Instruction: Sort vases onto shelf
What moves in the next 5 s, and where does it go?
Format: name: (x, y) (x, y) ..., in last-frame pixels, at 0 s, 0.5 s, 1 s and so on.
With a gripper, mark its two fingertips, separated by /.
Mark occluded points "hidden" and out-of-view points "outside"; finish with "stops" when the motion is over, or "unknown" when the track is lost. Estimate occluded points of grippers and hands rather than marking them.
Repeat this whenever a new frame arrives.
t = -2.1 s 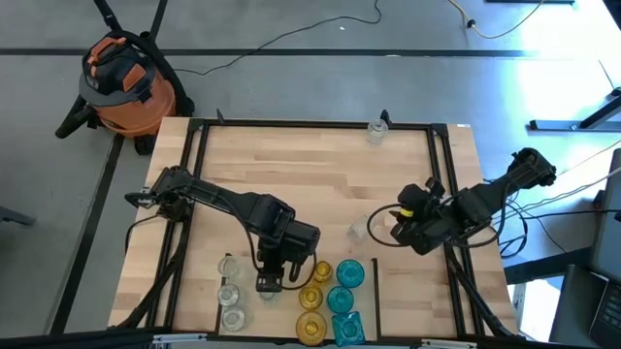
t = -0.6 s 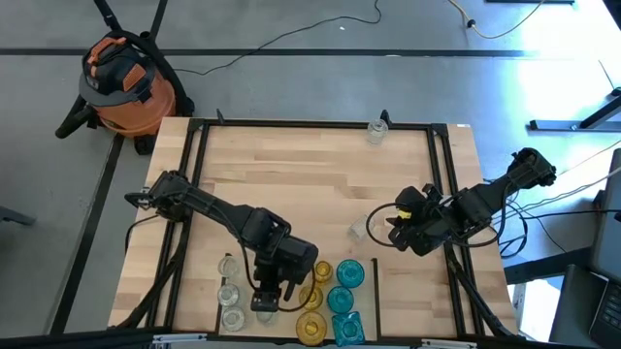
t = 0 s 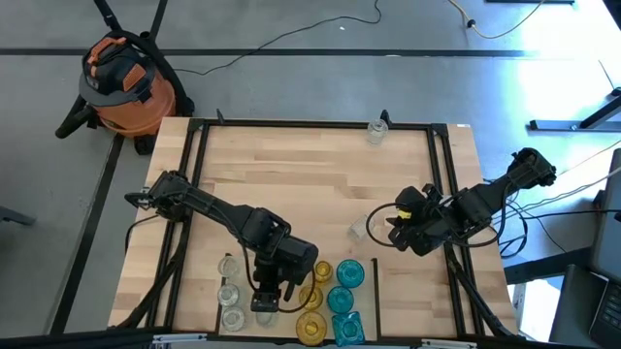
robot's left gripper: (270, 302)/(269, 309) (269, 307)/(268, 314) (273, 304)/(271, 312) (273, 307)/(272, 314) (292, 275)/(291, 282) (265, 188)/(266, 196) (237, 151)/(240, 159) stops
robot's right gripper: (389, 218)/(396, 209) (389, 218)/(396, 209) (389, 218)/(396, 209) (389, 219)/(396, 210) (385, 220)/(391, 211) (376, 202)/(384, 194) (365, 202)/(373, 200) (363, 220)/(376, 215) (355, 228)/(366, 223) (356, 230)/(364, 226) (360, 225)/(361, 224)

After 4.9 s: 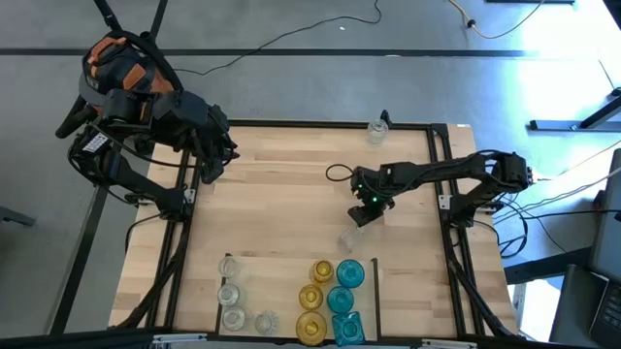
clear square vase: (352, 237) (351, 238) (349, 241) (347, 244) (347, 246) (347, 246) (346, 247) (345, 248) (338, 237) (332, 217) (326, 193)
robot's left gripper: (238, 148)/(239, 156) (238, 150)/(240, 158) (249, 148)/(251, 156) (277, 173)/(275, 179) (302, 193)/(300, 196) (312, 205)/(309, 207) (313, 204)/(310, 206) (313, 204)/(310, 206) (313, 204)/(310, 206) (313, 189)/(311, 191) (296, 151)/(294, 151)
robot's right gripper: (360, 226)/(361, 225) (357, 222)/(363, 221) (351, 236)/(361, 240) (343, 230)/(352, 235) (346, 243)/(355, 250) (347, 235)/(355, 242) (345, 238)/(354, 245) (345, 241)/(353, 247) (343, 236)/(346, 238) (326, 199)/(329, 201) (328, 174)/(331, 174)

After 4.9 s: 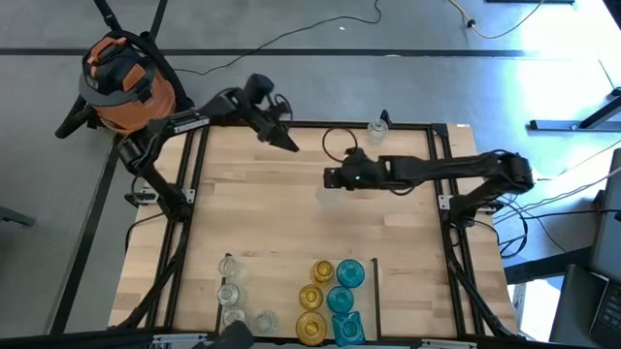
clear square vase: (329, 194) (316, 187) (305, 202) (294, 222) (283, 242) (267, 254) (264, 263) (265, 268) (268, 272) (271, 278) (272, 283)
robot's left gripper: (300, 152)/(298, 152) (294, 152)/(291, 155) (286, 157)/(284, 161) (277, 179)/(277, 185) (278, 189)/(278, 195) (274, 194)/(274, 200) (268, 191)/(268, 197) stops
robot's right gripper: (327, 178)/(330, 178) (315, 169)/(317, 167) (306, 196)/(307, 193) (295, 231)/(295, 227) (281, 236)/(281, 232) (257, 249)/(257, 245) (259, 259)/(260, 254) (260, 266)/(260, 262) (263, 270)/(264, 264) (263, 271)/(264, 262) (261, 268)/(262, 257)

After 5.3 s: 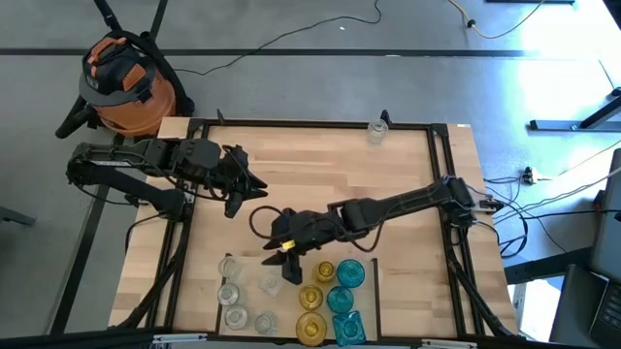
clear square vase: (272, 283) (272, 283) (272, 283) (271, 285) (270, 289) stops
robot's right gripper: (263, 263)/(264, 252) (278, 256)/(279, 246) (276, 263)/(276, 253) (273, 267)/(272, 258) (268, 273)/(267, 264) (269, 276)/(268, 267) (267, 280)/(266, 271) (269, 284)/(267, 275) (265, 277)/(264, 267) (262, 256)/(261, 245) (263, 268)/(263, 259)

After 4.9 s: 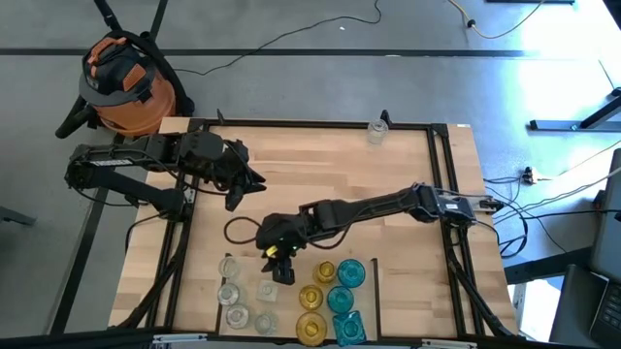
robot's left gripper: (266, 182)/(266, 188) (266, 182)/(266, 188) (266, 182)/(266, 188) (266, 182)/(267, 188) (266, 181)/(267, 188) (265, 186)/(265, 192) (263, 197)/(262, 204) (276, 184)/(275, 192) (287, 187)/(287, 194) stops
robot's right gripper: (263, 267)/(263, 258) (265, 273)/(264, 263) (267, 279)/(266, 270) (269, 282)/(268, 273) (269, 274)/(268, 264) (286, 216)/(290, 205) (338, 186)/(346, 179) (382, 170)/(390, 167) (395, 141)/(403, 140) (394, 129)/(401, 129) (379, 126)/(387, 126)

